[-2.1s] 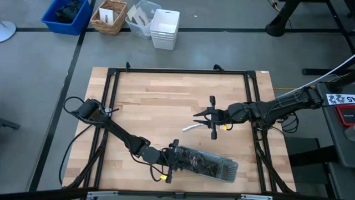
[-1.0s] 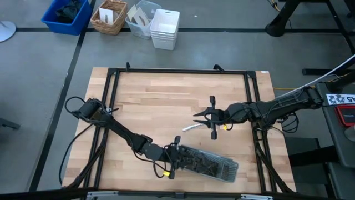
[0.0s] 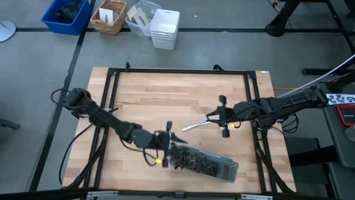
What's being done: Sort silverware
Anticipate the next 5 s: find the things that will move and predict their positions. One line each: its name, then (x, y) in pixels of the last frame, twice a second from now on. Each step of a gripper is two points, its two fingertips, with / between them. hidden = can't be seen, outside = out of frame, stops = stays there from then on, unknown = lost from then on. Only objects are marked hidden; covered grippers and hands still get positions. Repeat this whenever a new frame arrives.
robot's left gripper: (189, 144)/(188, 149) (189, 110)/(190, 113) (189, 102)/(191, 106) (187, 112)/(188, 115) (180, 114)/(180, 117) (177, 115)/(178, 118) stops
robot's right gripper: (206, 120)/(205, 116) (210, 120)/(210, 116) (213, 122)/(212, 119) (216, 125)/(216, 121) (213, 124)/(213, 120) (208, 122)/(208, 118) (205, 121)/(204, 118) (201, 121)/(201, 118) (198, 121)/(198, 117) stops

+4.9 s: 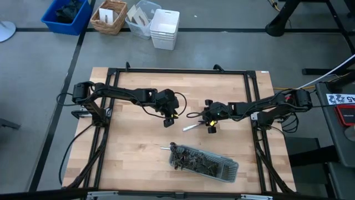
silver table knife: (200, 124) (200, 124) (200, 125) (200, 126) (200, 126) (200, 125) (200, 124) (200, 121) (199, 118) (199, 115) (199, 111)
robot's left gripper: (177, 114)/(178, 117) (177, 114)/(178, 117) (177, 114)/(178, 117) (177, 114)/(178, 117) (177, 114)/(177, 117) (177, 114)/(177, 117) (177, 114)/(178, 117) (178, 114)/(178, 117) (177, 109)/(177, 111) (180, 108)/(180, 109) (178, 102)/(179, 103)
robot's right gripper: (198, 121)/(198, 115) (200, 127)/(199, 120) (198, 127)/(197, 122) (202, 128)/(202, 126) (202, 128)/(202, 125) (202, 127)/(202, 126) (200, 125)/(200, 124) (199, 121)/(198, 120) (198, 118)/(198, 116) (197, 113)/(197, 112) (196, 109)/(196, 108)

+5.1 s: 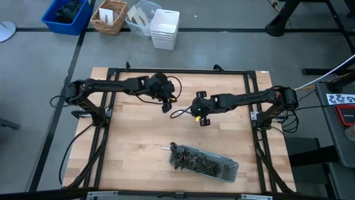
silver table knife: (199, 110) (199, 110) (199, 109) (199, 106) (199, 103) (197, 100) (195, 98) (194, 97) (192, 96) stops
robot's left gripper: (177, 100)/(177, 101) (172, 103)/(173, 105) (171, 101)/(171, 102) (176, 102)/(176, 104) (177, 98)/(177, 100) (177, 97)/(178, 102) (182, 94)/(183, 100) (185, 95)/(186, 100) (185, 94)/(186, 99) (184, 92)/(185, 97) (184, 95)/(185, 100)
robot's right gripper: (196, 109)/(196, 108) (196, 110)/(196, 108) (197, 109)/(197, 107) (197, 109)/(196, 107) (198, 104)/(197, 102) (196, 101)/(196, 100) (195, 99)/(195, 97) (194, 98)/(193, 96) (191, 96)/(190, 95) stops

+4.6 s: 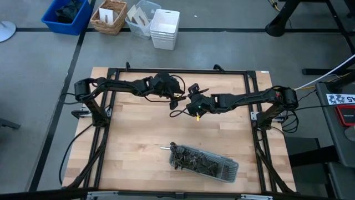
silver table knife: (190, 96) (191, 95) (191, 94) (190, 94) (193, 93) (199, 91) (203, 100) (206, 107) stops
robot's left gripper: (184, 93)/(185, 98) (184, 96)/(186, 100) (185, 98)/(185, 98) (185, 98)/(185, 98) (186, 97)/(186, 97) (193, 95)/(193, 95) (198, 103)/(198, 103) (200, 111)/(199, 112) stops
robot's right gripper: (190, 96)/(189, 95) (190, 96)/(189, 95) (190, 96)/(189, 94) (191, 95)/(190, 92) (204, 94)/(205, 90) (227, 97)/(229, 93) (225, 98)/(227, 94) (216, 107)/(216, 102) (210, 110)/(210, 106) (206, 110)/(206, 106) (207, 109)/(206, 104)

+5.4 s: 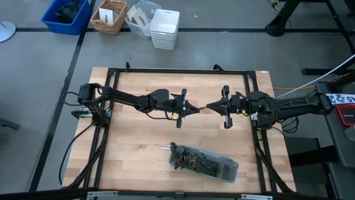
silver table knife: (206, 107) (209, 108) (219, 116) (229, 141) (224, 153) (216, 161) (209, 162) (208, 162) (204, 162) stops
robot's left gripper: (200, 111)/(200, 112) (200, 109)/(199, 114) (186, 110)/(185, 116) (185, 110)/(184, 116) (185, 110)/(184, 116) (185, 110)/(184, 116) (183, 111)/(182, 117) (178, 115)/(178, 120) (169, 128)/(168, 134) (162, 139)/(162, 144) (163, 142)/(162, 148)
robot's right gripper: (207, 107)/(207, 106) (210, 106)/(210, 106) (227, 111)/(227, 111) (235, 133)/(234, 133) (228, 147)/(228, 147) (221, 158)/(221, 158) (217, 160)/(216, 160) (217, 160)/(216, 159) (218, 162)/(214, 157) (227, 166)/(222, 162) (223, 160)/(219, 155)

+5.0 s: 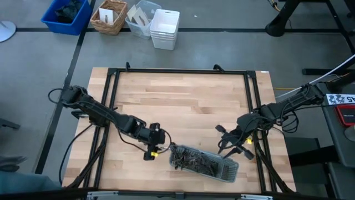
silver fork: (176, 150) (176, 150) (176, 150) (176, 150) (176, 150) (176, 150) (176, 150) (176, 150) (176, 150) (178, 142) (180, 132)
robot's left gripper: (163, 142)/(162, 148) (166, 144)/(166, 150) (166, 144)/(165, 149) (165, 143)/(165, 149) (166, 146)/(165, 151) (161, 143)/(161, 149) (161, 142)/(162, 147) (166, 145)/(166, 151) (168, 146)/(168, 151) (169, 144)/(169, 144) (171, 133)/(171, 133)
robot's right gripper: (223, 160)/(219, 155) (218, 153)/(214, 148) (218, 152)/(215, 148) (218, 152)/(215, 148) (218, 152)/(215, 148) (218, 152)/(215, 148) (218, 152)/(215, 148) (218, 152)/(214, 148) (218, 152)/(214, 148) (214, 147)/(211, 142) (209, 132)/(208, 126)

